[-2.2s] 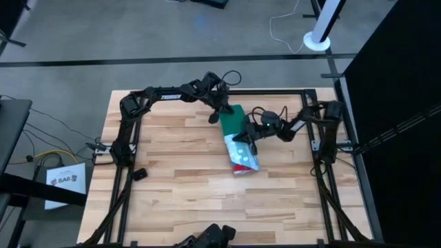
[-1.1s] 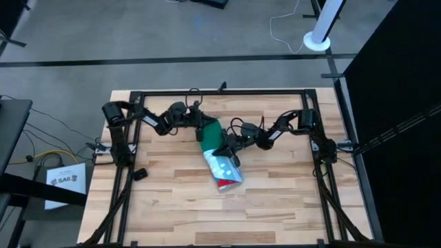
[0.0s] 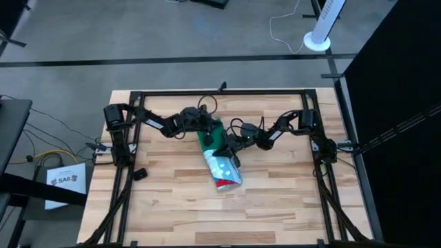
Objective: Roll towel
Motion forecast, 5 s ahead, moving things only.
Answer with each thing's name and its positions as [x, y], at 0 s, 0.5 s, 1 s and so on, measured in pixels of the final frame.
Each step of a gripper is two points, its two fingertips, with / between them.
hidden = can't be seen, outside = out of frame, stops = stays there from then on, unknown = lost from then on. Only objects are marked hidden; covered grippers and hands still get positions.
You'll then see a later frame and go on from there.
left gripper: [222, 126]/[222, 123] [203, 136]/[203, 132] [194, 148]/[197, 141] [205, 153]/[206, 146] [204, 150]/[204, 144] [201, 145]/[200, 141] [201, 148]/[199, 141] [208, 145]/[206, 140] [208, 145]/[207, 140] stops
right gripper: [212, 156]/[212, 154] [213, 157]/[212, 155] [213, 157]/[212, 154] [213, 156]/[212, 154] [212, 155]/[212, 153] [212, 154]/[212, 152] [212, 154]/[212, 152] [212, 153]/[211, 151] [206, 144]/[205, 142] [201, 138]/[200, 136] [199, 140]/[198, 137]

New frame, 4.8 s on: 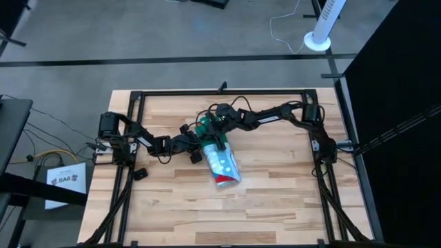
green, blue and red patterned towel: [218, 152] [218, 151] [218, 151] [217, 157] [217, 159] [217, 160] [217, 161] [218, 160] [218, 159] stops
left gripper: [209, 144]/[207, 141] [204, 138]/[202, 134] [206, 131]/[205, 127] [200, 118]/[198, 115] [199, 118]/[197, 115] [200, 122]/[198, 118] [200, 129]/[199, 126] [203, 138]/[203, 135] [207, 137]/[207, 134] [204, 134]/[204, 131] [203, 131]/[202, 129]
right gripper: [199, 141]/[198, 138] [200, 139]/[198, 136] [200, 138]/[199, 136] [200, 146]/[199, 143] [200, 148]/[199, 145] [200, 148]/[199, 146] [200, 148]/[199, 146] [200, 148]/[199, 146] [202, 149]/[201, 147] [205, 154]/[204, 151] [209, 159]/[207, 156]

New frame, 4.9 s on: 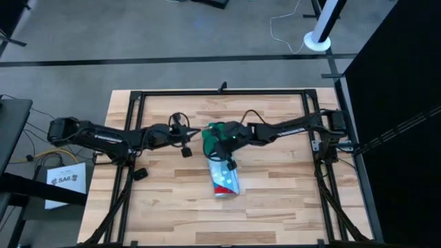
left gripper: [201, 131]/[201, 129] [208, 133]/[207, 131] [215, 136]/[214, 133] [222, 138]/[221, 136] [221, 139]/[221, 136] [220, 139]/[220, 136] [214, 141]/[214, 138] [206, 143]/[206, 141] [193, 143]/[193, 142] [179, 143]/[179, 142] [175, 146]/[175, 145]
right gripper: [208, 158]/[207, 155] [211, 162]/[209, 159] [213, 166]/[212, 163] [216, 169]/[215, 167] [211, 167]/[210, 165] [212, 182]/[211, 180] [227, 173]/[226, 171] [245, 158]/[245, 156] [260, 148]/[260, 146] [272, 144]/[272, 141] [277, 143]/[277, 141]

